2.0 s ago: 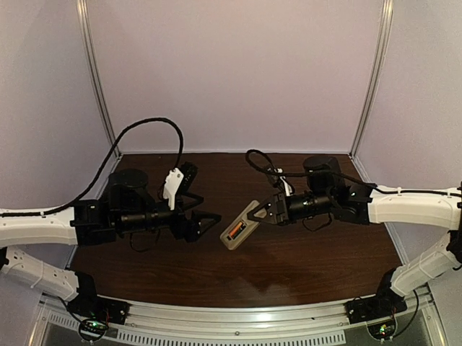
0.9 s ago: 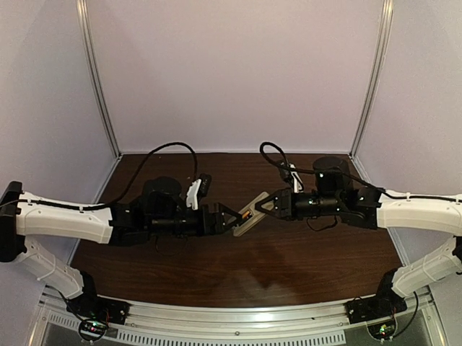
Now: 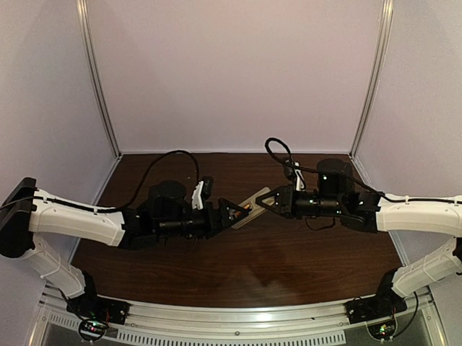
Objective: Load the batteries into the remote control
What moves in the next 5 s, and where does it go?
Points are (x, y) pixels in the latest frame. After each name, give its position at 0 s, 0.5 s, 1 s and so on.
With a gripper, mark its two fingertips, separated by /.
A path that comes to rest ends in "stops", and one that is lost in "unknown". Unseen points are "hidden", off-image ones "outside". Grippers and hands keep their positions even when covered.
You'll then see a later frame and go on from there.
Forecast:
white remote control: (251, 208) (251, 209) (250, 210) (250, 211) (250, 211) (256, 203) (269, 195) (276, 204) (274, 211) stops
orange battery: (243, 210) (242, 211) (241, 212) (240, 213) (241, 213) (247, 205) (261, 197) (268, 206) (266, 214) stops
robot's left gripper: (232, 222)/(247, 212) (232, 223)/(248, 213) (234, 223)/(249, 212) (235, 220)/(249, 209) (236, 221)/(246, 212) (232, 218)/(246, 210) (203, 187)/(223, 189) (161, 189)/(182, 199) (162, 197)/(174, 209) (163, 196)/(171, 208) (166, 196)/(171, 204)
robot's right gripper: (257, 201)/(260, 203) (256, 202)/(259, 204) (255, 203)/(258, 204) (255, 205)/(258, 206) (255, 205)/(258, 206) (261, 198)/(264, 199) (280, 186)/(282, 188) (283, 196)/(286, 197) (280, 205)/(282, 206) stops

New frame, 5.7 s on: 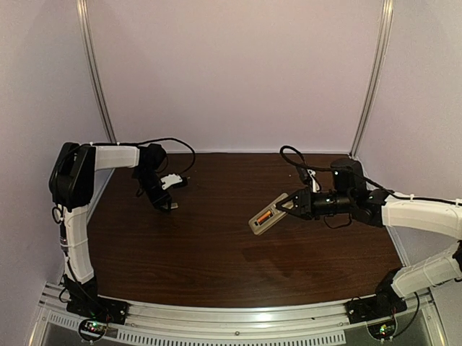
white remote control: (271, 214) (269, 211) (268, 209) (265, 212) (260, 216) (257, 222) (254, 225) (253, 226) stops
orange battery: (264, 217) (262, 213) (261, 212) (258, 214) (252, 218) (249, 223) (247, 226) hidden hidden hidden hidden
small grey battery cover: (170, 206) (171, 207) (186, 197) (214, 192) (237, 212) (242, 222) (243, 225) (245, 225) (246, 227) stops
robot's left gripper: (165, 205)/(169, 212) (165, 208)/(168, 212) (181, 206)/(183, 210) (217, 193)/(220, 200) (232, 211)/(234, 220) (232, 224)/(233, 232) (234, 224)/(236, 232) (237, 225)/(239, 233) (238, 228)/(240, 235) stops
robot's right gripper: (277, 206)/(280, 207) (276, 202)/(279, 204) (275, 201)/(277, 203) (274, 202)/(275, 205) (266, 208)/(268, 211) (266, 217)/(267, 220) (262, 218)/(263, 222) (261, 219)/(263, 223) (262, 222)/(264, 225) stops

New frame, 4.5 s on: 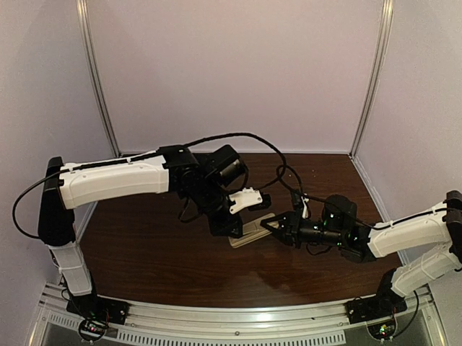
white remote control: (253, 230) (254, 230) (254, 230) (255, 227) (257, 223) (254, 221) (251, 220) (251, 221) stops
robot's left gripper: (238, 230)/(240, 237) (239, 230)/(241, 237) (240, 229)/(244, 242) (238, 223)/(244, 243) (232, 211)/(240, 236) (211, 186)/(224, 210) (225, 209)/(233, 220) (229, 214)/(235, 223) (231, 217)/(235, 223) (236, 218)/(240, 225) (232, 221)/(236, 228)
robot's right gripper: (261, 224)/(263, 227) (262, 224)/(263, 227) (262, 223)/(264, 226) (263, 221)/(264, 224) (265, 216)/(266, 220) (264, 216)/(265, 219) (261, 212)/(262, 215) (260, 213)/(261, 216) (259, 212)/(259, 215) (259, 214)/(259, 217) (259, 216)/(259, 219)

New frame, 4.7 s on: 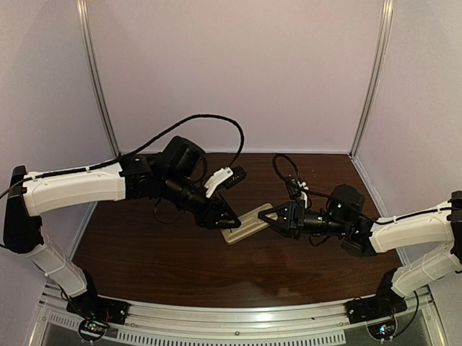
white remote control: (249, 223) (250, 224) (250, 220) (252, 218) (253, 216) (254, 213) (255, 210) (250, 194) (232, 159) (233, 158) (237, 163)
small grey battery cover: (243, 223) (244, 225) (244, 221) (245, 218) (246, 217) (246, 214) (248, 212) (250, 210) hidden hidden hidden
robot's left gripper: (235, 218)/(239, 225) (229, 222)/(233, 230) (225, 217)/(233, 230) (210, 185)/(221, 209) (228, 213)/(239, 246) (235, 209)/(245, 234) (240, 217)/(246, 234) (235, 198)/(240, 214) (235, 180)/(233, 194) (240, 179)/(236, 192) (241, 181)/(238, 194)
robot's right gripper: (259, 215)/(259, 218) (260, 215)/(260, 218) (260, 216)/(261, 219) (261, 210)/(261, 213) (263, 207)/(264, 210) (263, 206)/(264, 209) (262, 203)/(264, 207) (279, 163)/(283, 168) (277, 142)/(272, 138) (250, 141)/(244, 131) (235, 147)/(237, 140)

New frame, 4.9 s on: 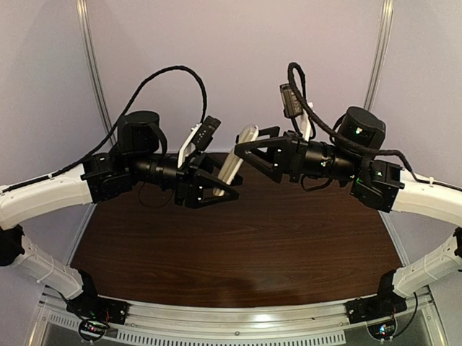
white remote control: (235, 160) (242, 177) (248, 194) (255, 218) (254, 237) (247, 244) (243, 246) stops
robot's left gripper: (241, 181)/(238, 194) (241, 180)/(238, 195) (197, 153)/(205, 171) (159, 164)/(181, 166) (159, 171)/(181, 173) (154, 173)/(177, 174) (153, 177)/(176, 177) (155, 178)/(177, 178) (158, 152)/(180, 152) (167, 194)/(188, 196) (167, 206)/(187, 208)
robot's right gripper: (235, 149)/(237, 139) (235, 147)/(237, 141) (240, 157)/(249, 153) (245, 215)/(256, 208) (240, 233)/(251, 225) (233, 240)/(243, 231) (227, 249)/(239, 237) (219, 251)/(240, 233) (243, 186)/(267, 179) (285, 202)/(307, 201) (287, 208)/(307, 208)

